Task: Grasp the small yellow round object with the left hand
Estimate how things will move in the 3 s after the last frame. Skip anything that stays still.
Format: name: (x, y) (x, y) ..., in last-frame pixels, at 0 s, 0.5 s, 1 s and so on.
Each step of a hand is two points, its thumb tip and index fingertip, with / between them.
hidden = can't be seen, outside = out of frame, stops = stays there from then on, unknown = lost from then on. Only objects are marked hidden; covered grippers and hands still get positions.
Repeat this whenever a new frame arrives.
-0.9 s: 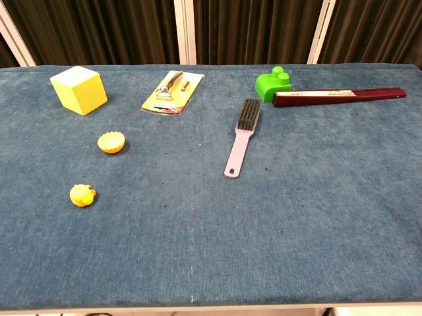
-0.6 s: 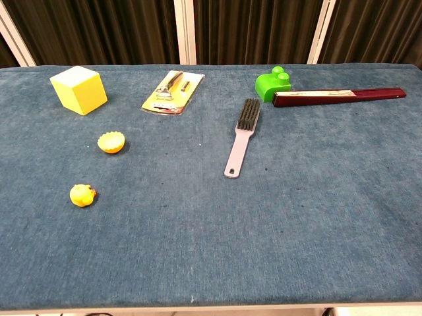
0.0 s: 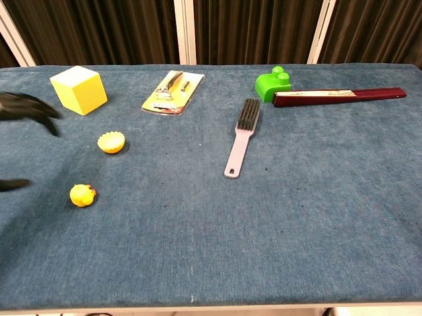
small yellow rubber duck: (82, 196) (85, 194) (86, 196) (89, 163) (104, 137) (110, 137) (111, 139)
left five-fingered robot hand: (30, 182)/(57, 135) (74, 204)/(96, 170) (79, 203)/(90, 184) (82, 171)/(92, 151) (99, 144)/(105, 127) (103, 141)/(113, 125) (53, 117)/(66, 91)

